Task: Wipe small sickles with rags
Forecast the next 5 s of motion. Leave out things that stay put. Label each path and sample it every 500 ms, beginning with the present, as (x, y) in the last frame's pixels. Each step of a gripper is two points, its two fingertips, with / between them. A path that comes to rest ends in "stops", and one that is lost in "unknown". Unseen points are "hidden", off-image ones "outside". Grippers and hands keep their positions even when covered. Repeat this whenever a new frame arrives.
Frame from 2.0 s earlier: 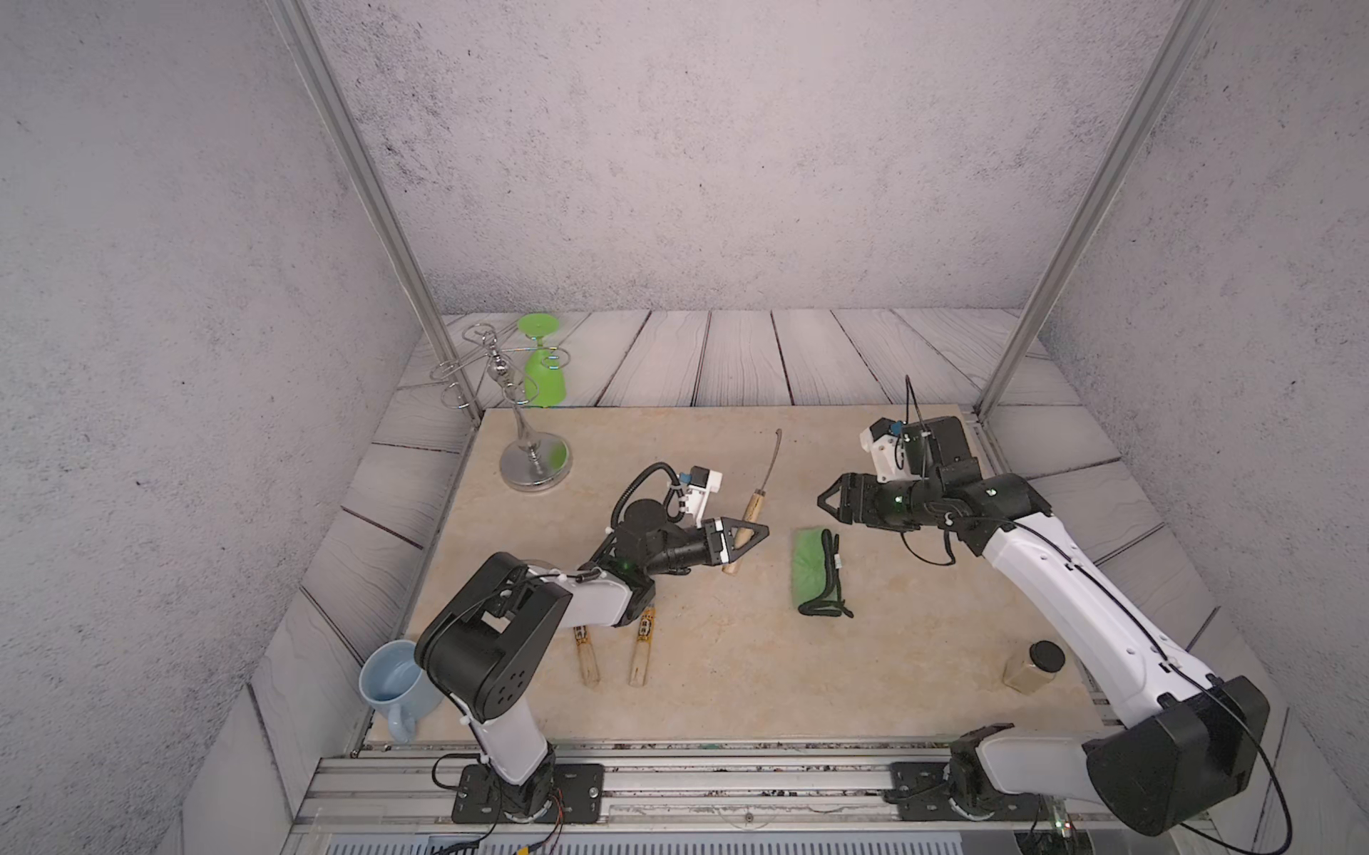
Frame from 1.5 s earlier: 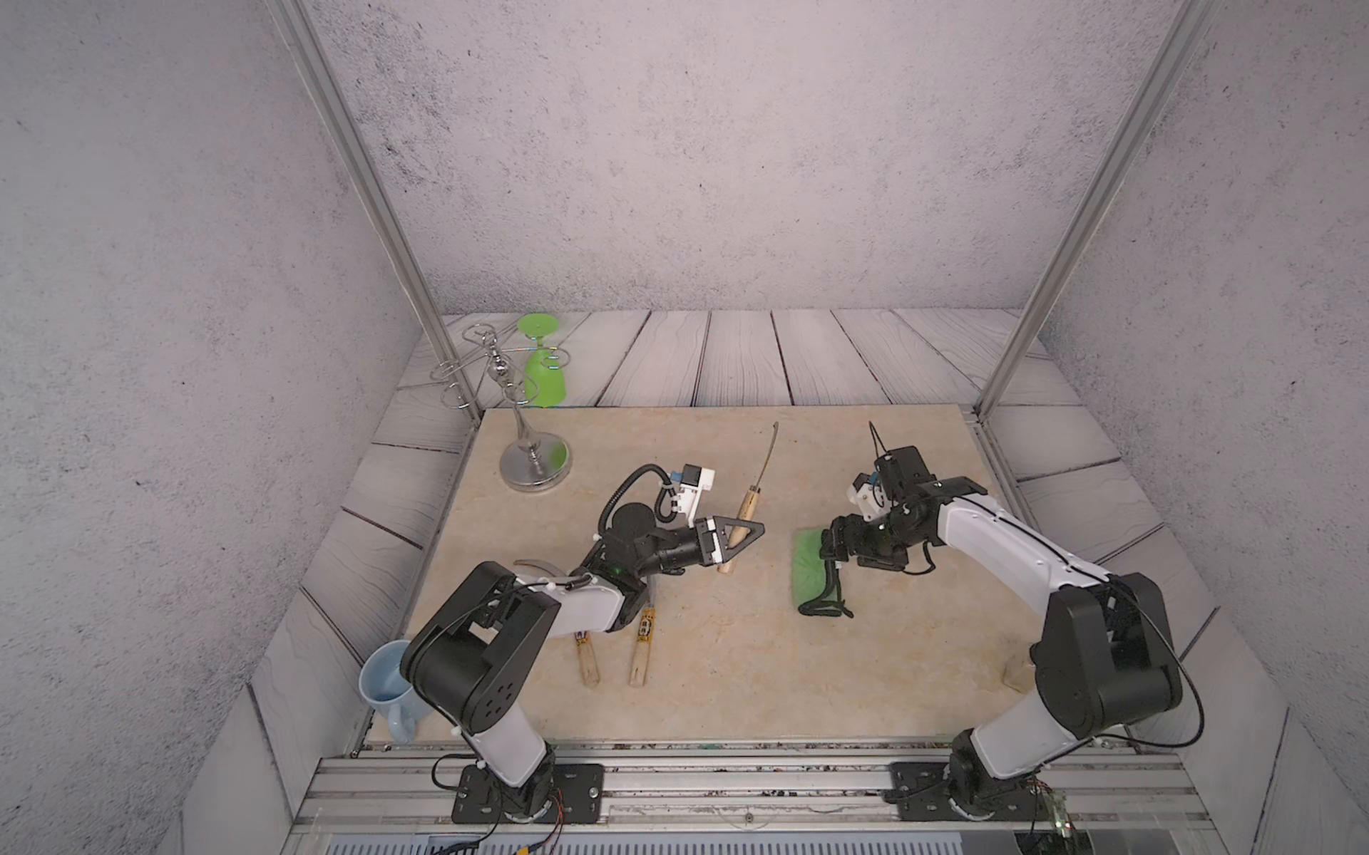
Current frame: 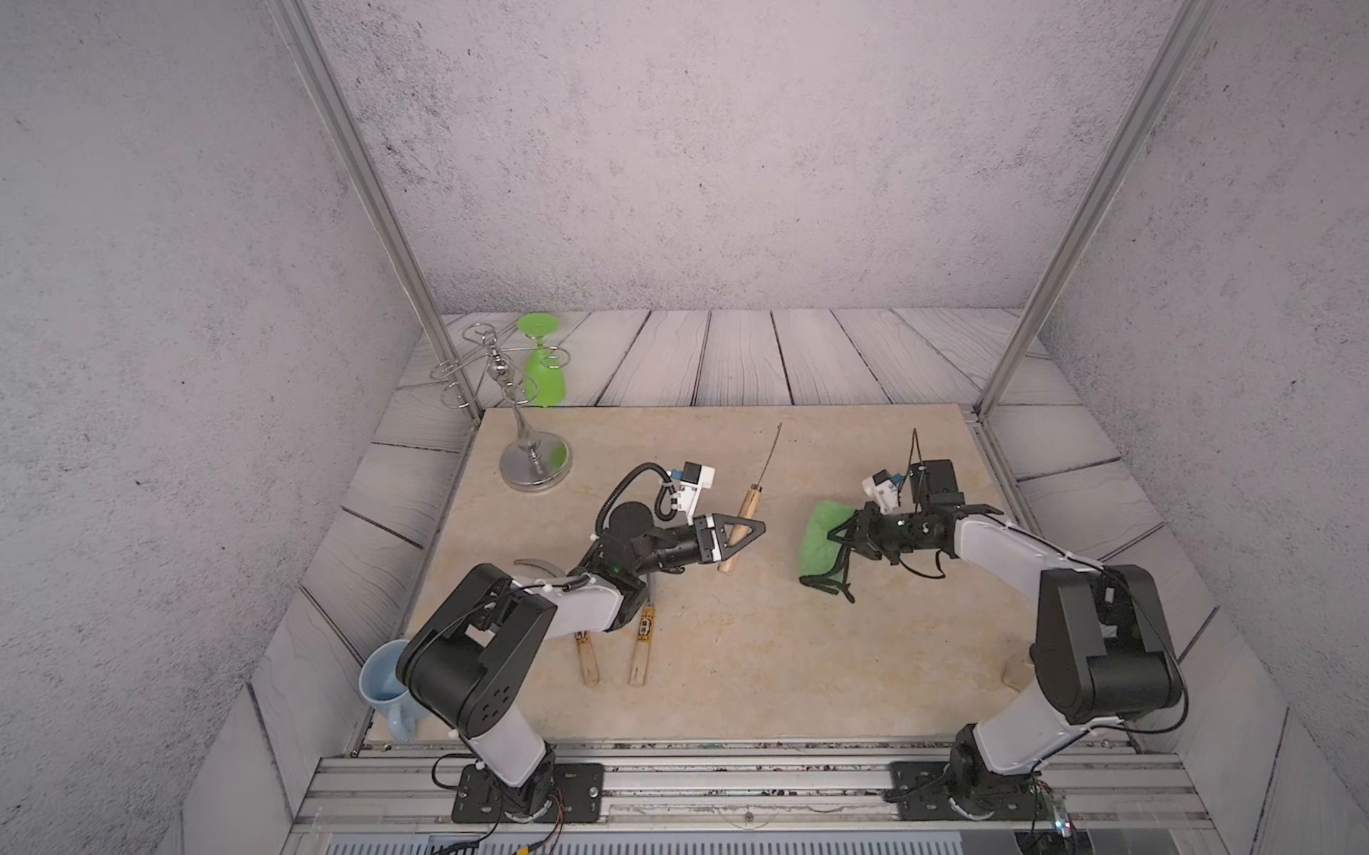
sickle with plain wooden handle: (753, 498) (770, 506) (780, 502) (798, 505) (809, 503) (814, 502) (806, 506) (790, 512) (774, 507) (756, 492) (774, 497)
green rag with black trim: (828, 547) (845, 465) (856, 425) (854, 423) (847, 423) (838, 430) (833, 445) (829, 462) (833, 477) (839, 489) (848, 439)
robot's left gripper: (760, 527)/(763, 526) (784, 543)/(786, 543) (786, 538)/(789, 538) (815, 537)/(816, 536) (821, 534)/(823, 534) (825, 535)/(827, 537) (815, 535)/(816, 537) (800, 539)/(802, 538) (781, 544)/(784, 543) (766, 518)/(768, 518) (778, 528)/(779, 528)
robot's right gripper: (830, 536)/(834, 539) (851, 443)/(851, 447) (864, 411)/(862, 415) (853, 412)/(851, 416) (838, 416)/(838, 420) (830, 431)/(831, 434) (834, 448)/(837, 451) (831, 467)/(834, 469) (838, 481)/(842, 482) (845, 492)/(848, 493) (861, 405)/(862, 407)

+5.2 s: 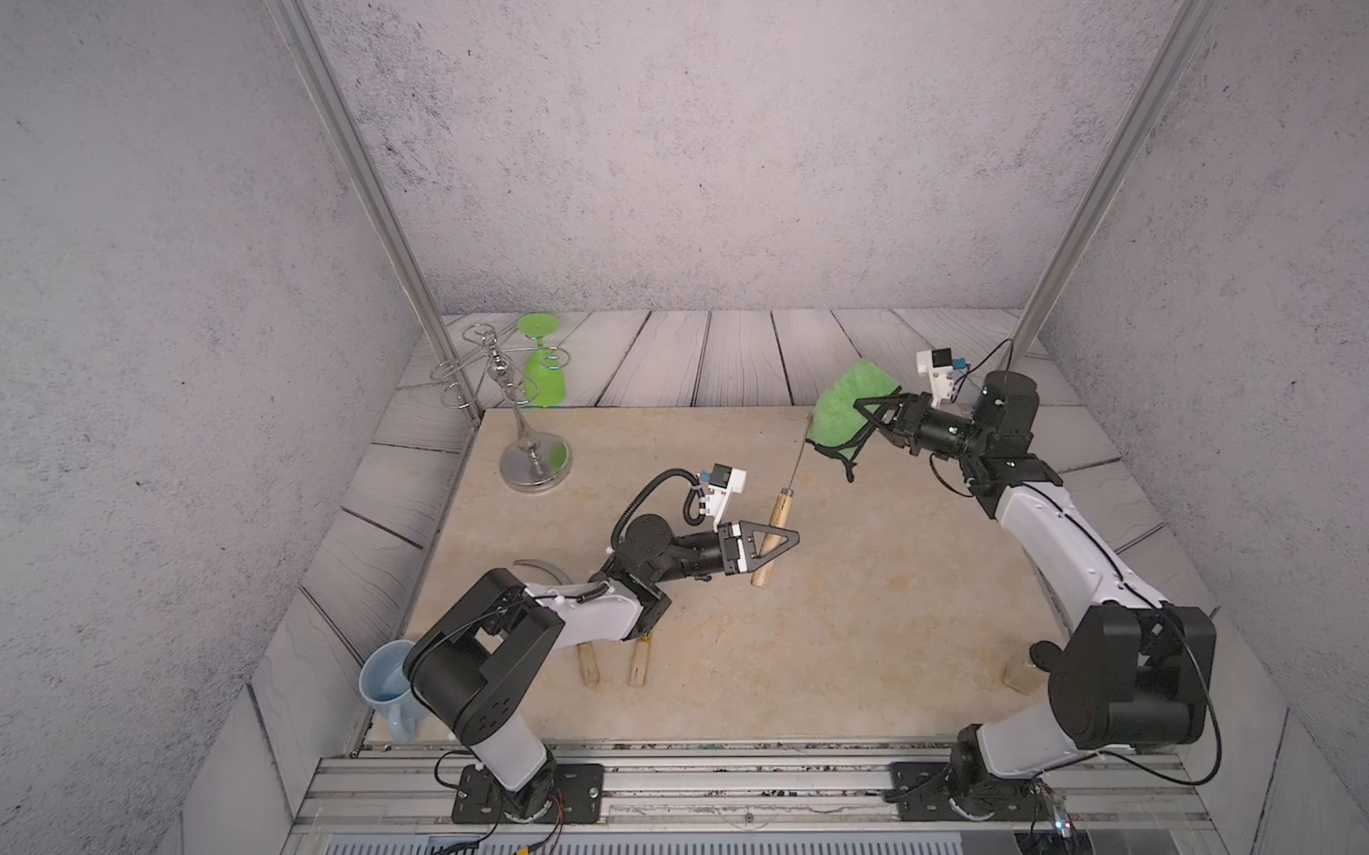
sickle with plain wooden handle: (785, 500) (794, 494) (794, 487) (788, 459) (796, 473) (808, 498) (816, 506) (811, 483) (779, 438) (750, 463) (794, 510)
green rag with black trim: (851, 413) (847, 406) (821, 413) (818, 437) (826, 437) (836, 431) (843, 426) (840, 427) (824, 445) (847, 482) (846, 444)
robot's left gripper: (796, 535)/(797, 535) (808, 530)/(809, 530) (812, 524)/(813, 523) (807, 486)/(807, 485) (799, 527)/(800, 526) (826, 556)/(827, 556) (836, 548)/(837, 548) (840, 520)/(840, 521) (800, 470)/(800, 469) (764, 496)/(767, 494) (813, 552)/(813, 552)
robot's right gripper: (857, 403)/(858, 405) (843, 396)/(844, 398) (815, 407)/(816, 408) (804, 437)/(805, 438) (860, 424)/(863, 425) (844, 421)/(847, 422) (837, 420)/(839, 421) (825, 424)/(827, 425) (818, 453)/(820, 453) (852, 485)/(856, 485) (844, 431)/(848, 432)

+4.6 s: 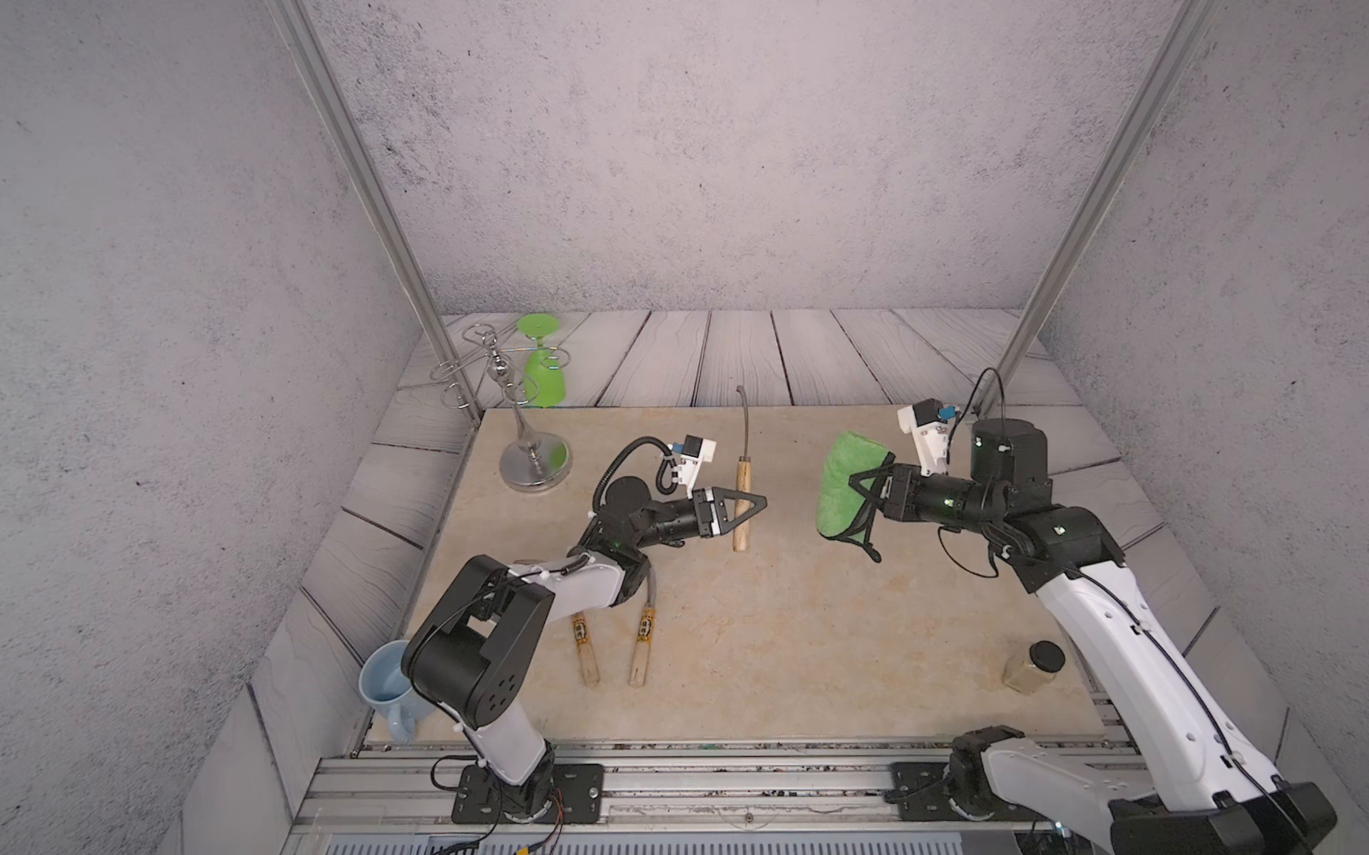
sickle with plain wooden handle: (744, 468) (802, 517) (806, 519) (806, 517) (810, 514) (812, 510) (809, 491) (786, 463) (753, 459) (731, 488) (722, 495)
green rag with black trim: (851, 489) (844, 435) (835, 428) (840, 432) (850, 430) (846, 425) (839, 423) (829, 447) (835, 501) (851, 543) (851, 562)
robot's left gripper: (765, 502)/(766, 501) (817, 557)/(817, 557) (824, 559)/(824, 559) (825, 556)/(825, 557) (829, 555)/(830, 555) (832, 551)/(832, 551) (834, 532)/(834, 533) (818, 496)/(818, 495) (765, 498)/(770, 496) (728, 530)/(738, 530) (717, 534)/(728, 535)
robot's right gripper: (853, 479)/(857, 479) (842, 423)/(847, 425) (831, 417)/(835, 418) (839, 421)/(843, 423) (845, 421)/(850, 422) (837, 414)/(840, 416) (832, 413)/(835, 414) (812, 436)/(815, 436) (841, 491)/(846, 491) (849, 533)/(855, 534) (850, 549)/(856, 551)

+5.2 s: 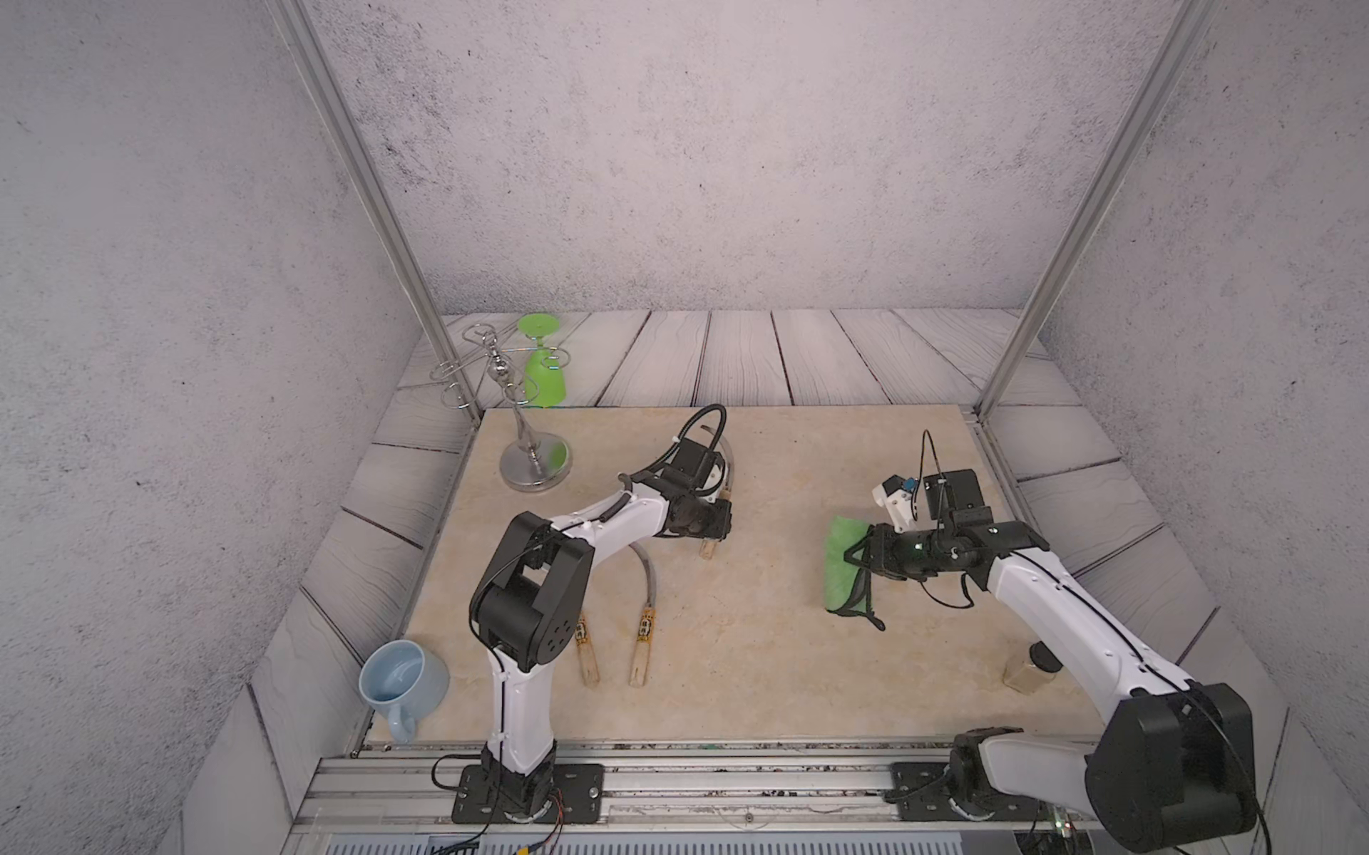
sickle with yellow-labelled handle: (644, 609) (644, 609) (644, 609) (644, 609) (644, 609) (644, 609) (644, 609) (644, 609) (646, 608) (646, 606) (679, 568)
robot's left gripper: (719, 528)/(730, 530) (724, 527)/(735, 528) (730, 517)/(741, 519) (731, 515)/(744, 517) (729, 510)/(744, 513) (702, 487)/(722, 491) (655, 605)/(678, 610) (623, 654)/(650, 656) (622, 673)/(648, 674) (632, 670)/(646, 671) (651, 625)/(666, 627)

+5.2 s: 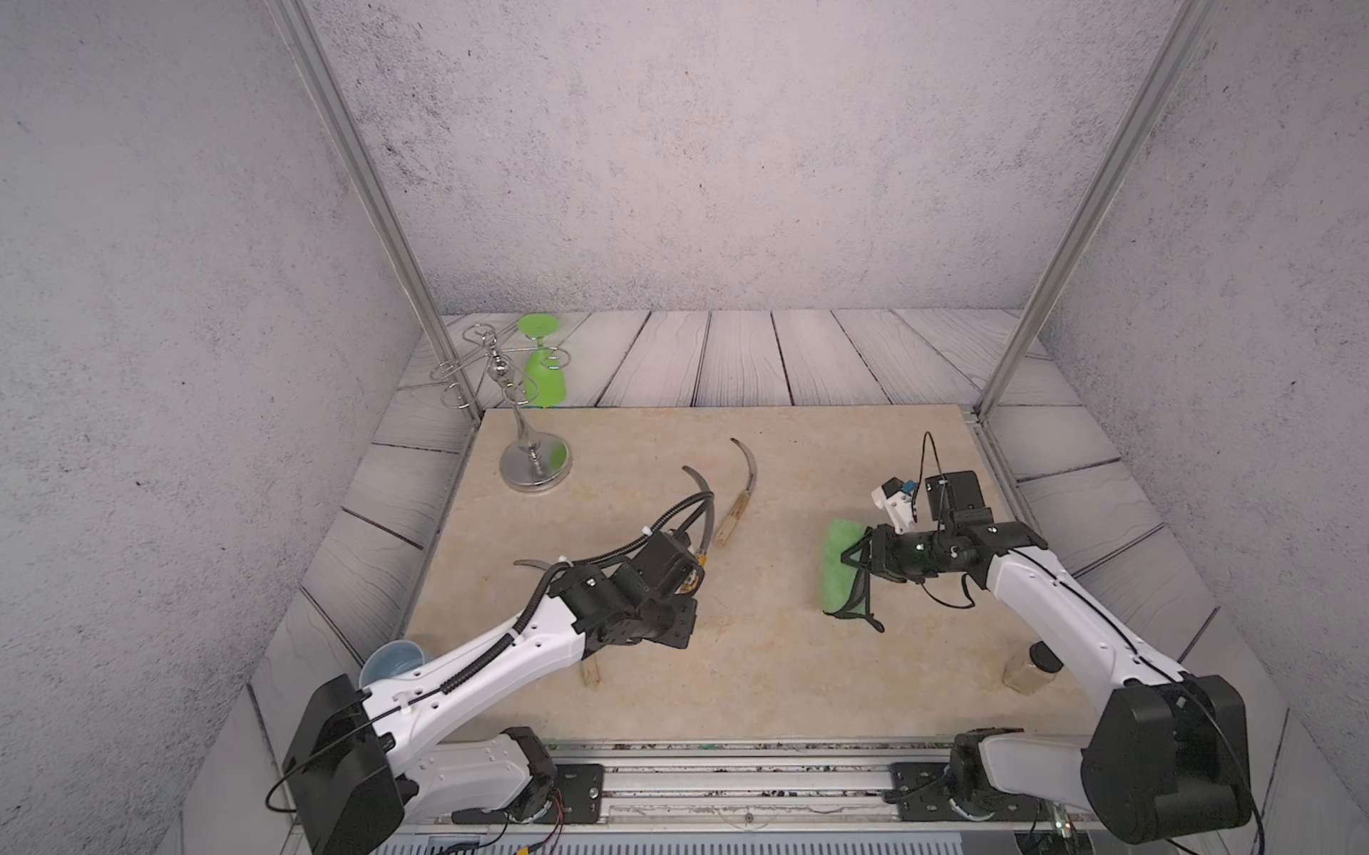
sickle with yellow-labelled handle: (695, 549) (746, 574) (770, 575) (793, 576) (800, 581) (802, 581) (802, 579) (815, 566) stops
green rag with black trim: (849, 571) (866, 565) (871, 566) (875, 568) (876, 568) (871, 565) (867, 562) (866, 546) (860, 530) (848, 545) (834, 570)
robot's left gripper: (674, 619)/(689, 623) (720, 634)/(734, 642) (744, 643)/(756, 651) (764, 630)/(777, 638) (748, 632)/(768, 645) (751, 637)/(765, 646) (755, 635)/(768, 643) (767, 623)/(779, 631) (779, 616)/(791, 623) stops
robot's right gripper: (844, 556)/(852, 560) (871, 552)/(880, 556) (875, 555)/(884, 559) (873, 556)/(883, 560) (873, 556)/(883, 561) (868, 550)/(878, 555) (865, 548)/(875, 554) (866, 534)/(876, 540) (860, 509)/(870, 515) (839, 533)/(848, 539) (811, 553)/(820, 557)

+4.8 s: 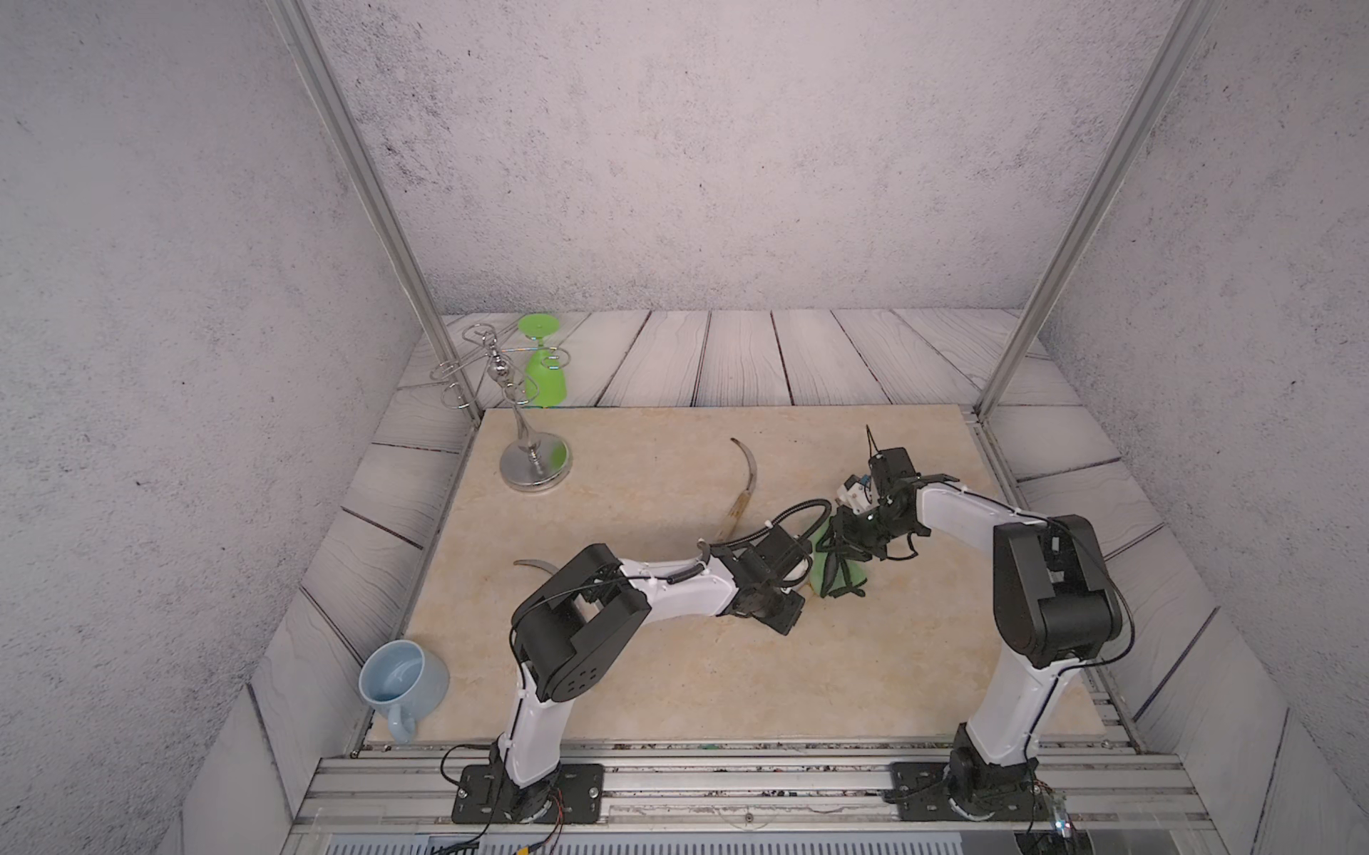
green rag with black trim: (839, 562) (826, 586) (826, 584) (832, 564) (829, 557) (824, 562) (819, 579) (814, 608) (840, 591) (871, 581) (883, 564)
robot's right gripper: (817, 549)/(827, 554) (793, 575)/(802, 579) (820, 568)/(830, 573) (828, 517)/(838, 522) (816, 553)/(825, 558) (806, 557)/(816, 561) (796, 569)/(805, 572) (788, 601)/(797, 605) (849, 571)/(859, 576) (877, 567)/(888, 573) (882, 551)/(892, 557)

